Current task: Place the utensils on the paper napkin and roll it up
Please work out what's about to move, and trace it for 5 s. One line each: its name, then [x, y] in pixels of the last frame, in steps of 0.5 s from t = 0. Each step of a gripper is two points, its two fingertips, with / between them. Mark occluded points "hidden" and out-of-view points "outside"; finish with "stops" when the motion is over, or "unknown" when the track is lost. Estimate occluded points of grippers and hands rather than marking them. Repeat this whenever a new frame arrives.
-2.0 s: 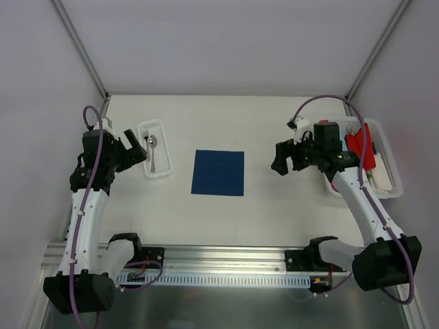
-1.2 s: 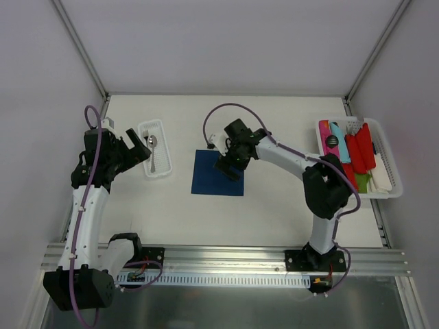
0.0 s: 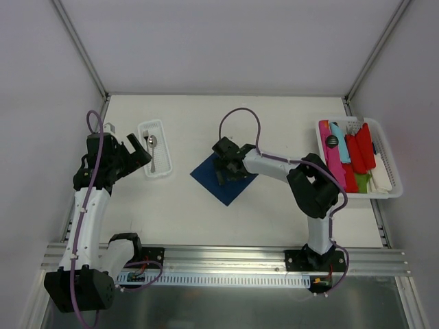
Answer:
metal spoon: [152, 152] [152, 152] [152, 152] [152, 152] [152, 152] [152, 153] [152, 153] [152, 153] [155, 152] [159, 150] [182, 146]
robot's left gripper: [130, 168]/[151, 156] [130, 170]/[151, 157] [141, 143]/[146, 141] [152, 145]/[156, 144] [155, 152]/[158, 152] [156, 152]/[161, 151] [153, 145]/[158, 145] [149, 147]/[153, 147] [155, 150]/[156, 150] [156, 145]/[157, 145] [168, 131]/[168, 131]
robot's right gripper: [225, 182]/[245, 176] [223, 176]/[244, 172] [241, 164]/[261, 160] [249, 174]/[267, 171] [247, 175]/[265, 172] [246, 175]/[263, 172] [246, 177]/[263, 175] [247, 176]/[264, 174] [248, 175]/[264, 174] [238, 189]/[251, 186] [231, 187]/[245, 187]

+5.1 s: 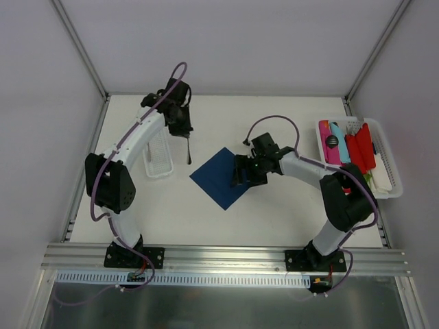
metal spoon: [188, 145] [228, 165] [231, 169] [229, 167] stops
robot's left gripper: [188, 136]/[189, 136] [229, 159]/[230, 159] [232, 165]/[233, 165] [229, 162]/[230, 162] [229, 162]/[230, 162] [228, 163]/[230, 163] [227, 162]/[232, 162] [183, 119]/[191, 117] [147, 136]/[150, 136] stops
robot's right gripper: [231, 185]/[247, 185] [257, 161]/[274, 157] [269, 162]/[286, 161] [269, 163]/[285, 162] stops

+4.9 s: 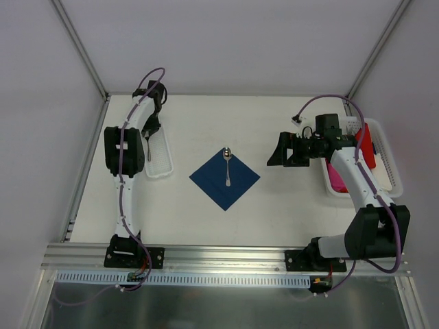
metal fork: [148, 146] [148, 146] [148, 146] [150, 141] [184, 141] [214, 143] [222, 134] [224, 136] stops
robot's left gripper: [144, 136]/[149, 135] [145, 138]/[151, 138] [144, 137]/[147, 137] [147, 133]/[148, 133] [171, 114]/[171, 114] [210, 129]/[211, 129] [219, 123]/[219, 123] [222, 125]/[222, 125] [222, 125]/[222, 125] [223, 127]/[223, 127] [223, 128]/[222, 124]
robot's right gripper: [268, 164]/[284, 165] [268, 164]/[283, 165] [268, 163]/[284, 165] [268, 163]/[282, 165] [260, 152]/[271, 154] [227, 151]/[235, 148] [225, 157]/[231, 154] [226, 157]/[226, 157] stops

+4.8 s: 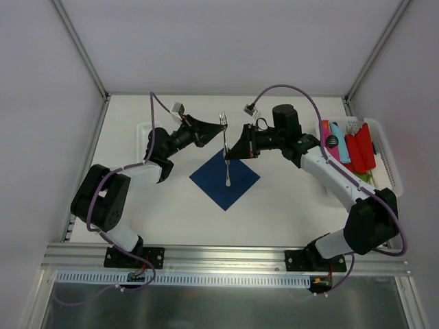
metal fork: [225, 137] [228, 138] [228, 140] [227, 142] [227, 142] [227, 143] [226, 143] [225, 142] [225, 157] [225, 169] [226, 168]
robot's left gripper: [223, 126]/[223, 126] [217, 132]/[218, 126] [217, 137]/[221, 135] [221, 144]/[226, 143] [221, 141]/[226, 140] [222, 140]/[227, 140] [226, 141]/[228, 140] [227, 140]/[227, 140] [223, 162]/[224, 162] [226, 165]/[227, 165] [226, 165]/[227, 165]
robot's right gripper: [225, 158]/[225, 158] [228, 159]/[228, 159] [228, 162]/[228, 162] [228, 163]/[228, 163] [227, 163]/[227, 163] [227, 164]/[227, 164] [227, 164]/[227, 164] [226, 163]/[232, 160] [255, 153]/[269, 153] [259, 156]/[273, 155] [259, 156]/[272, 156]

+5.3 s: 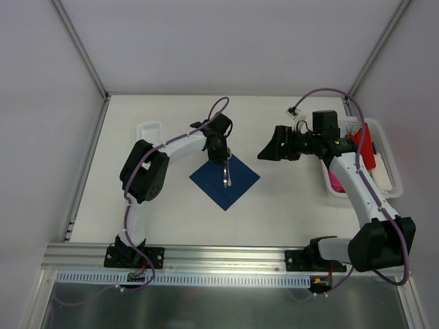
robot's left gripper: [225, 164]/[227, 164] [224, 164]/[227, 163] [221, 154]/[229, 153] [204, 172]/[209, 171] [202, 176]/[208, 174] [182, 158]/[189, 153] [181, 159]/[187, 153] [181, 159]/[187, 154] [179, 158]/[184, 153] [177, 168]/[187, 159] [173, 174]/[188, 164]
robot's right gripper: [258, 156]/[272, 156] [258, 157]/[271, 157] [257, 160]/[270, 160] [259, 169]/[266, 170] [240, 202]/[244, 196] [230, 212]/[232, 203] [226, 213]/[228, 204] [224, 213]/[225, 205] [220, 207]/[220, 207] [219, 206]/[219, 206] [221, 190]/[221, 190]

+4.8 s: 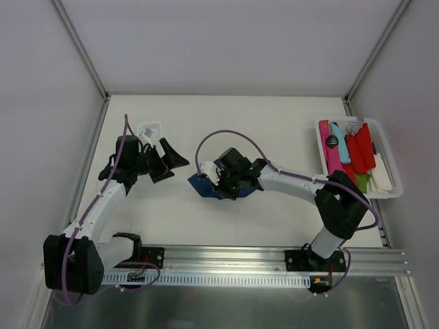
robot's left gripper: [174, 173]/[188, 161] [173, 175]/[188, 165] [185, 180]/[200, 174] [201, 184]/[207, 182] [213, 182]/[218, 181] [218, 181]/[221, 180] [218, 185]/[220, 184] stops
robot's right gripper: [221, 197]/[221, 197] [222, 186]/[222, 186] [228, 183]/[228, 183] [228, 177]/[228, 177] [229, 178]/[229, 178] [228, 177]/[228, 177] [228, 177]/[228, 177] [231, 174]/[235, 171] [231, 184]/[232, 184] [229, 188]/[229, 188] [234, 188]/[235, 189]

